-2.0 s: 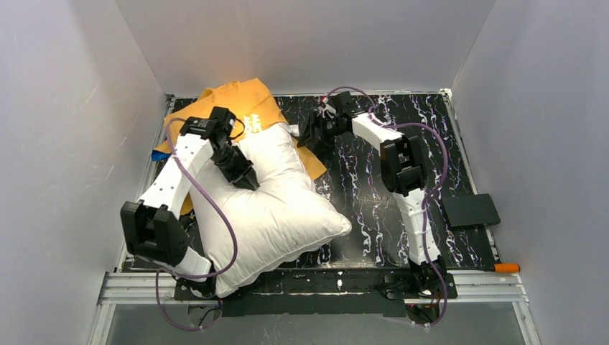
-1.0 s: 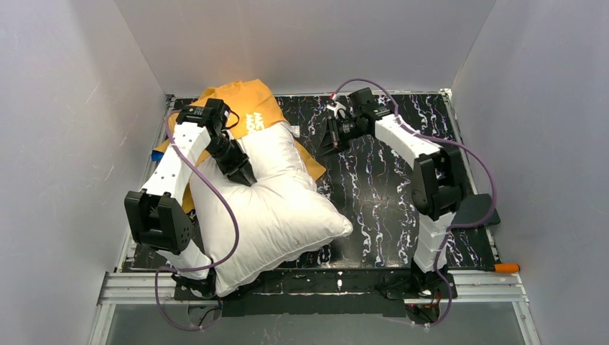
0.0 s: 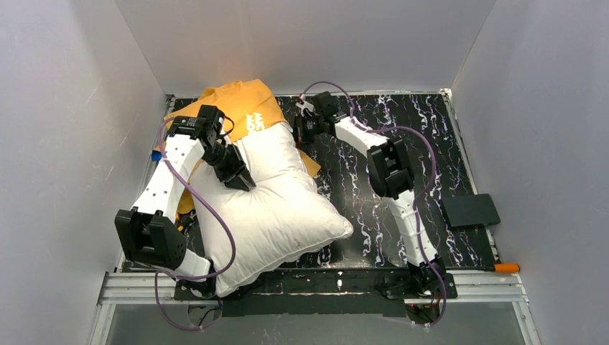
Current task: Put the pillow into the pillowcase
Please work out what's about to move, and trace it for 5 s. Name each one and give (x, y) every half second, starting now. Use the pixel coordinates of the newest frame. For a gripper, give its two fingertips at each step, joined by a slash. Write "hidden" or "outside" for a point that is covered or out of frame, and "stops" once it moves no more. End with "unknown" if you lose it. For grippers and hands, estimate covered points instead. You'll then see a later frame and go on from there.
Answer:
white pillow: (263, 208) (284, 193) (300, 200) (308, 208) (311, 208) (305, 169) (295, 154) (291, 152) (294, 151) (274, 143) (258, 138)
blue and orange Mickey pillowcase: (235, 136) (302, 127) (347, 154) (349, 153) (351, 152) (363, 135) (363, 138) (357, 126) (362, 136) (351, 143) (341, 148)
left gripper: (248, 191)/(255, 186) (267, 175)/(273, 172) (280, 155)/(297, 142) (255, 181)/(281, 170) (257, 224)/(283, 209) (266, 158)/(273, 155) (265, 137)/(272, 131) (263, 135)/(271, 127) (261, 174)/(273, 162) (273, 152)/(283, 142) (249, 130)/(266, 119)
right gripper: (296, 143)/(302, 147) (338, 150)/(343, 153) (356, 172)/(375, 171) (367, 172)/(395, 165) (377, 158)/(382, 159) (348, 125)/(353, 127) (301, 121)/(305, 124) (282, 115)/(286, 118) (299, 120)/(303, 123) (298, 109)/(302, 112) (287, 110)/(291, 113)

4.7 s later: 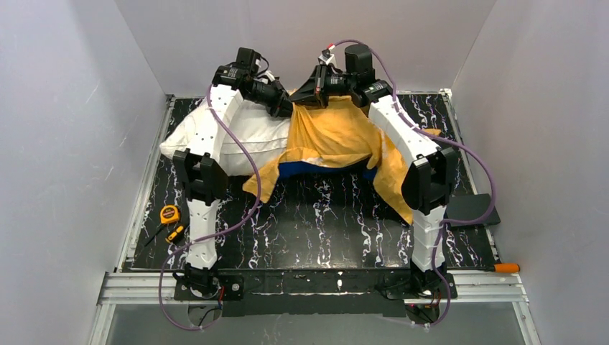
white pillow: (256, 136) (260, 139) (262, 138) (271, 140) (276, 147) (281, 154) stops
blue and orange Mickey pillowcase: (341, 144) (341, 152) (343, 152) (340, 119) (340, 119) (341, 131) stops
left gripper: (285, 116)/(292, 111) (215, 143)/(242, 127) (232, 152)/(248, 142) (281, 139)/(288, 135) (285, 152)/(292, 150) (276, 175)/(283, 173) (279, 168)/(286, 166) (283, 162)/(289, 160) (283, 166)/(289, 164) stops
right gripper: (289, 97)/(293, 101) (285, 122)/(289, 125) (284, 123)/(288, 126) (284, 102)/(288, 106) (290, 101)/(300, 105) (299, 107)/(317, 111) (288, 112)/(299, 115) (280, 115)/(288, 116) (302, 118)/(313, 119) (313, 126)/(325, 124) (313, 129)/(328, 126)

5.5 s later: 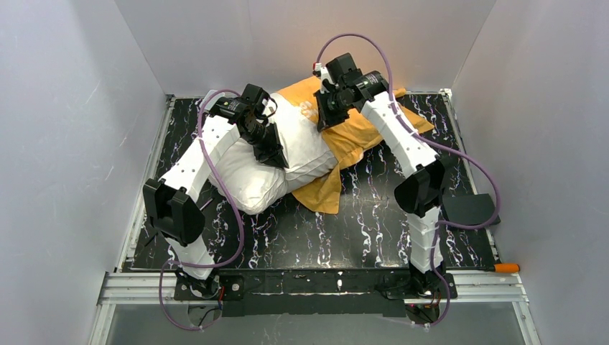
white pillow: (279, 152) (275, 148) (277, 147) (278, 146) (280, 148) (282, 151) (278, 158) (263, 174) (250, 172) (248, 171) (257, 167)
blue and orange Mickey pillowcase: (344, 132) (341, 121) (338, 117) (334, 112) (332, 103) (332, 91) (324, 90) (304, 106) (276, 108) (275, 108) (287, 109)
left gripper: (283, 169)/(288, 167) (287, 154)/(293, 151) (294, 142)/(300, 139) (300, 131)/(307, 127) (291, 119)/(298, 114) (278, 106)/(284, 101) (255, 107)/(264, 97) (213, 133)/(234, 109) (204, 202)/(231, 177) (220, 236)/(243, 207) (238, 216)/(255, 193)
right gripper: (318, 130)/(323, 131) (312, 124)/(319, 126) (325, 136)/(339, 138) (339, 149)/(359, 151) (322, 130)/(338, 133) (298, 103)/(306, 107) (275, 87)/(281, 92) (258, 93)/(269, 98) (287, 114)/(305, 118) (275, 149)/(292, 148) (266, 158)/(279, 158)

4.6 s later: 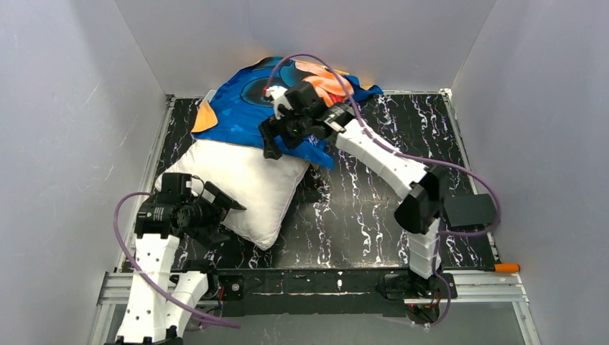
white pillow: (248, 171) (260, 166) (272, 161) (274, 163) (270, 170) (286, 167) (318, 156) (310, 156) (310, 154) (311, 152) (318, 154)
blue and orange Mickey pillowcase: (277, 108) (291, 110) (305, 112) (318, 119) (330, 129) (348, 131) (372, 128) (377, 141) (377, 138) stops
left gripper: (225, 238)/(245, 209) (243, 208)/(258, 187) (262, 177)/(271, 165) (261, 184)/(271, 172) (245, 219)/(263, 199) (255, 204)/(270, 186) (284, 149)/(287, 141) (298, 177)/(304, 171) (302, 171)/(308, 165) (302, 166)/(308, 161) (289, 158)/(293, 152)
right gripper: (266, 157)/(283, 155) (266, 159)/(277, 159) (265, 160)/(272, 163) (268, 158)/(273, 161) (275, 151)/(280, 155) (275, 146)/(279, 149) (270, 140)/(273, 144) (289, 162)/(306, 161) (318, 184)/(335, 177) (335, 177)/(346, 173) (305, 155)/(310, 157)

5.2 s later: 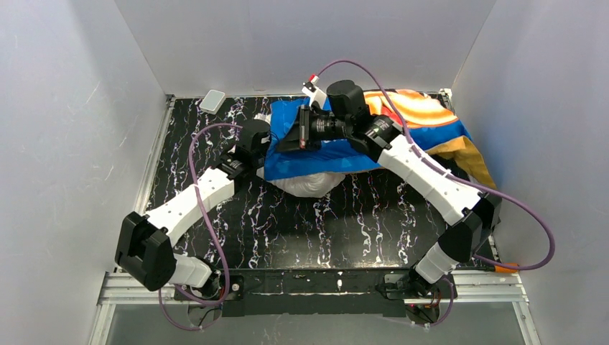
white pillow: (323, 155) (331, 172) (332, 181) (326, 187) (321, 191) (319, 188) (318, 185) (315, 183) (308, 188) (300, 193) (295, 197)
blue and orange Mickey pillowcase: (375, 136) (382, 180) (384, 198) (384, 197) (383, 197) (374, 198) (366, 199) (358, 201) (356, 203) (355, 206) (353, 208)
left gripper: (278, 152)/(281, 144) (282, 170)/(284, 162) (275, 182)/(282, 171) (260, 189)/(276, 173) (249, 195)/(271, 175) (255, 190)/(270, 174) (262, 185)/(269, 173) (267, 182)/(268, 174) (262, 189)/(263, 180) (257, 196)/(258, 187) (254, 201)/(255, 192)
right gripper: (275, 148)/(280, 151) (284, 148)/(291, 152) (293, 144)/(299, 147) (301, 136)/(307, 139) (305, 128)/(310, 130) (289, 122)/(295, 125) (273, 115)/(279, 119) (260, 112)/(266, 115) (264, 125)/(269, 128) (268, 139)/(273, 141) (271, 155)/(278, 156)

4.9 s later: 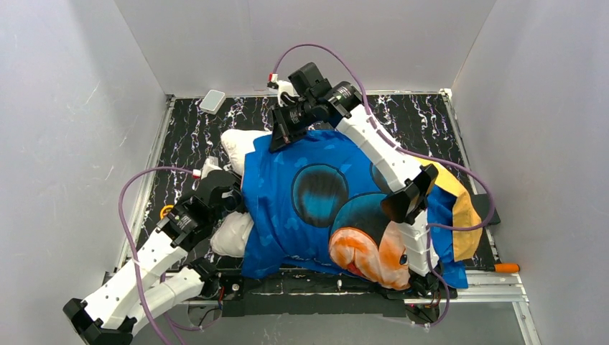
white pillow: (295, 197) (295, 197) (295, 197) (295, 195) (293, 190) (294, 183) (301, 173) (306, 167) (306, 167) (303, 166) (301, 176)
blue and orange Mickey pillowcase: (353, 208) (354, 210) (354, 212) (357, 207) (362, 199) (347, 175) (314, 131) (303, 118) (304, 118) (302, 117) (310, 127)
left gripper: (253, 201)/(254, 193) (255, 200)/(256, 191) (257, 198)/(258, 189) (263, 190)/(265, 183) (268, 182)/(271, 175) (274, 179)/(276, 172) (286, 178)/(290, 172) (295, 185)/(299, 178) (295, 187)/(300, 180) (289, 184)/(294, 177) (288, 185)/(293, 178)
right gripper: (270, 149)/(275, 151) (272, 173)/(285, 171) (273, 204)/(290, 199) (291, 178)/(297, 177) (294, 143)/(300, 145) (277, 130)/(284, 134) (253, 130)/(263, 138) (269, 131)/(288, 130) (303, 151)/(318, 145) (304, 146)/(311, 146) (295, 160)/(301, 163)

